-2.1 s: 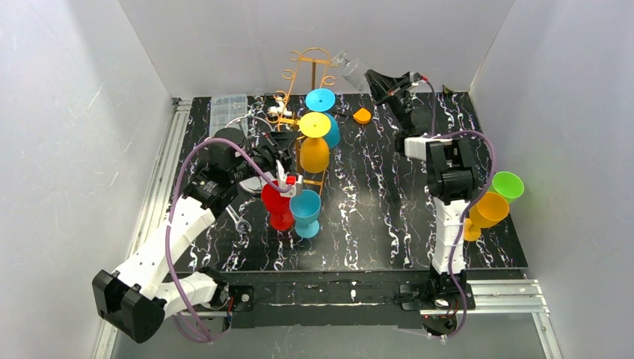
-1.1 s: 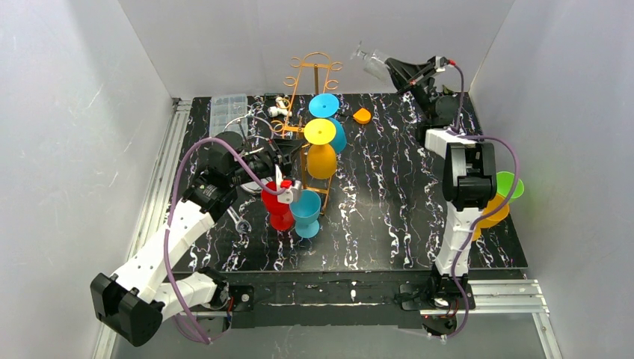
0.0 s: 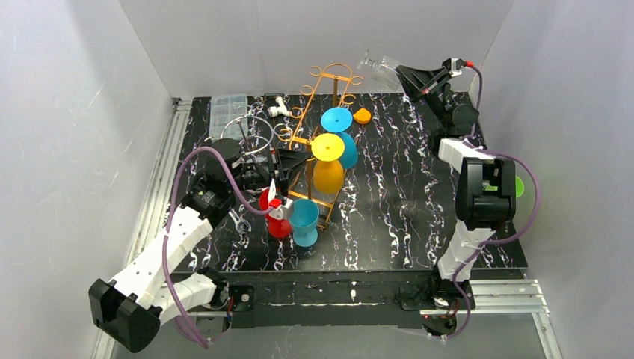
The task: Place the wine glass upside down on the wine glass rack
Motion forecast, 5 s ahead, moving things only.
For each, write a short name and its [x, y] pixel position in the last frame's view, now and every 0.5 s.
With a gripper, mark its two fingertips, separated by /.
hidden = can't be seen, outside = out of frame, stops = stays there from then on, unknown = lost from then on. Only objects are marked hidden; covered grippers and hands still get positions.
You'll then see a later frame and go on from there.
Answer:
clear wine glass: [380, 68] [377, 84] [376, 84] [376, 91] [386, 72] [388, 74] [429, 36] [420, 38] [410, 41] [359, 79] [304, 126]
orange wire rack: [321, 144] [321, 144] [323, 141] [326, 136] [326, 136] [328, 136] [342, 124] [345, 121] stops
orange goblet with yellow foot: [328, 165] [328, 165] [331, 163] [335, 157] [334, 158] [336, 159] [353, 142] [357, 139] stops
blue goblet: [341, 138] [341, 138] [343, 136] [346, 131] [346, 132] [348, 133] [363, 117] [367, 114] stops
robot's left gripper: [313, 158]/[313, 159] [314, 158]/[314, 158] [317, 156]/[317, 156] [321, 150]/[321, 150] [319, 151]/[319, 151] [321, 150]/[321, 150] [341, 132]/[341, 133] [344, 124]/[338, 155] [302, 129]/[304, 163] [207, 96]/[233, 121] [200, 97]/[227, 118]
robot's right gripper: [398, 66]/[398, 66] [391, 79]/[391, 79] [392, 79]/[392, 80] [392, 88]/[392, 89] [404, 68]/[403, 69] [403, 71]/[403, 71] [446, 37]/[446, 37] [423, 48]/[423, 48] [427, 42]/[426, 42] [322, 107]/[321, 106] [316, 135]/[316, 135]

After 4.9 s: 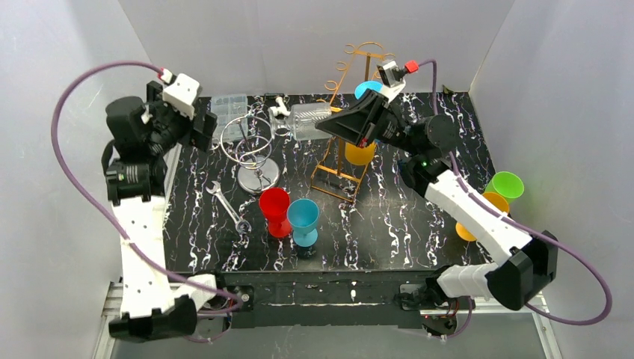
clear wine glass: [305, 121] [295, 160] [307, 163] [314, 165] [324, 165] [315, 172] [312, 176] [305, 181] [295, 187] [280, 195] [266, 203]
silver wire glass rack: [253, 154] [253, 154] [253, 154] [254, 157] [257, 168] [258, 178] [256, 179] [252, 180] [249, 180] stops
robot's left gripper: [183, 102]/[216, 122] [229, 107]/[248, 127] [242, 116]/[252, 126] [246, 120]/[247, 121] [251, 141]/[253, 143] [253, 151]/[254, 153] [251, 151]/[252, 153] [246, 148]/[247, 150] [239, 144]/[241, 146] [238, 143]/[239, 144] [233, 145]/[235, 146]
robot's right gripper: [317, 122]/[317, 121] [306, 159]/[306, 159] [317, 163]/[317, 163] [322, 166]/[322, 166] [334, 164]/[334, 164] [322, 171]/[322, 171] [321, 178]/[321, 178] [315, 183]/[315, 183] [302, 187]/[303, 187] [307, 185]/[307, 185] [270, 222]/[270, 221]

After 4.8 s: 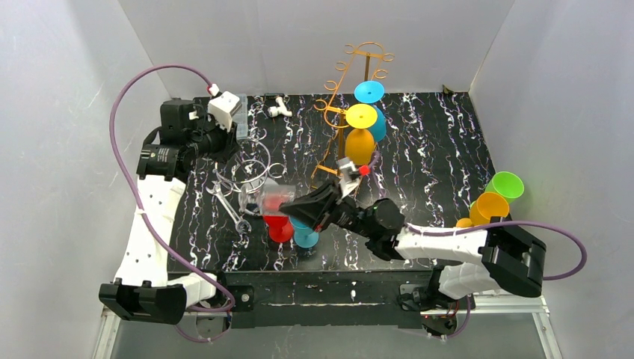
clear wine glass: [270, 200] [257, 207] [247, 209] [260, 199] [286, 183] [294, 177] [301, 172] [282, 196] [284, 190] [295, 167] [302, 158]
robot's left gripper: [237, 145]/[238, 146] [233, 145]/[235, 146] [232, 146]/[234, 147] [232, 146]/[234, 147] [233, 146]/[236, 147] [231, 147]/[243, 152] [224, 123]/[249, 149] [229, 122]/[233, 159] [234, 156]/[227, 189] [233, 149]/[225, 178] [246, 147]/[238, 168]
robot's right gripper: [281, 204]/[281, 204] [254, 223]/[255, 222] [254, 213]/[255, 213] [265, 204]/[265, 204] [293, 183]/[293, 182] [311, 165]/[312, 165] [308, 171]/[308, 171] [295, 186]/[295, 186] [289, 204]/[289, 203] [297, 183]/[297, 183] [308, 159]/[308, 159]

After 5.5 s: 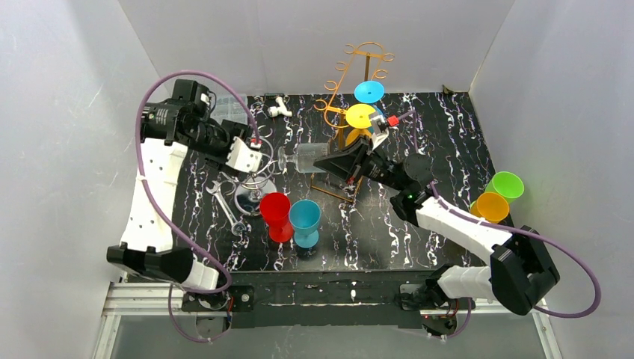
clear wine glass: [306, 158] [310, 161] [312, 162] [314, 160] [318, 148] [320, 130] [290, 104] [281, 103] [247, 111] [232, 130] [222, 153]
silver wire glass rack: [250, 174] [250, 174] [251, 174] [251, 174] [255, 161] [257, 143] [240, 119] [222, 108] [211, 108] [203, 106] [205, 102]
robot's left gripper: [248, 141]/[241, 160] [250, 143]/[250, 162] [248, 149]/[255, 165] [252, 150]/[254, 154] [252, 140]/[252, 140] [244, 98]/[244, 99] [227, 62]/[228, 63] [199, 53]/[200, 53] [181, 43]/[182, 44] stops
robot's right gripper: [315, 159]/[315, 159] [320, 162]/[320, 162] [323, 163]/[323, 162] [325, 162]/[325, 161] [327, 162]/[327, 162] [337, 121]/[337, 121] [303, 107]/[303, 106] [292, 116]/[292, 115] [242, 124]/[242, 124] [243, 171]/[244, 169] [204, 180]/[204, 180]

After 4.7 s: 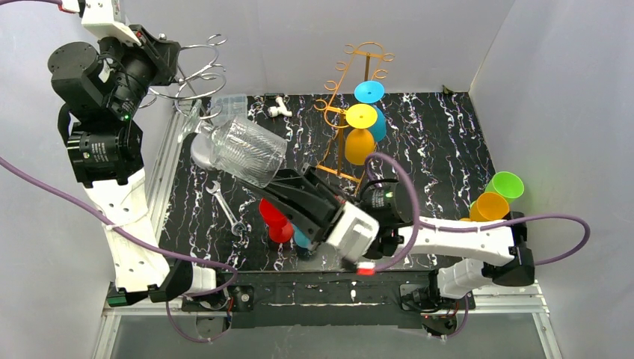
clear wine glass: [240, 148] [208, 157] [221, 132] [225, 126] [250, 101] [246, 111] [240, 110] [228, 113] [229, 107] [249, 102] [252, 115]
silver wire glass rack: [201, 103] [208, 102] [206, 104] [206, 105] [208, 105] [208, 105] [209, 105] [213, 109] stops
robot's left gripper: [174, 41]/[175, 41] [179, 42]/[180, 42] [182, 42]/[183, 42] [186, 43]/[187, 43] [186, 42]/[187, 43] [187, 41]/[188, 41] [190, 42]/[191, 42] [190, 48]/[191, 48] [185, 50]/[186, 51] stops
robot's right gripper: [242, 173]/[242, 172] [203, 180]/[203, 179] [221, 138]/[221, 138] [224, 135]/[224, 136] [248, 109]/[249, 109] [244, 120]/[244, 121] [237, 120]/[237, 120] [226, 120]/[226, 120] [221, 121]/[221, 121] [259, 106]/[259, 106] [243, 130]/[243, 131]

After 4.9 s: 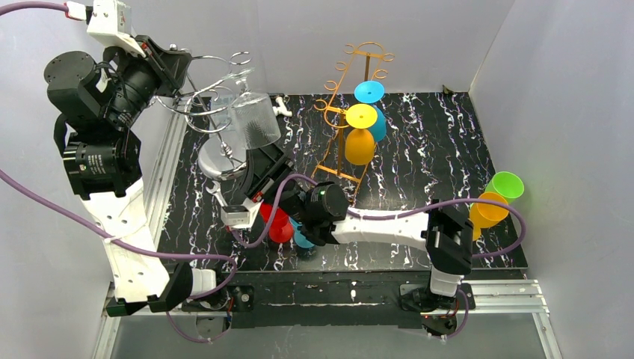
clear wine glass: [254, 113] [240, 125] [230, 131] [227, 129] [229, 127] [236, 124] [236, 122] [232, 116] [223, 116] [224, 119] [233, 125]
silver wire glass rack: [210, 113] [214, 113] [218, 113] [222, 112] [221, 111] [219, 109] [222, 107] [221, 101] [222, 100] [225, 103] [235, 114]
robot's left gripper: [185, 52]/[186, 52] [188, 50]/[189, 51] [196, 53]/[196, 53] [198, 54]/[199, 54] [200, 54]/[201, 54] [198, 52]/[199, 52] [201, 48]/[202, 48] [200, 40]/[201, 40] [198, 35]/[199, 35] [202, 42]/[203, 42] [214, 60]/[215, 60]
robot's right gripper: [247, 124]/[248, 124] [233, 141]/[234, 141] [229, 144]/[229, 144] [223, 139]/[223, 139] [224, 128]/[224, 128] [229, 129]/[234, 131] [232, 137]/[240, 138] [242, 145]/[247, 144] [242, 149]/[254, 150] [256, 153]/[271, 153] [291, 141]/[316, 137]

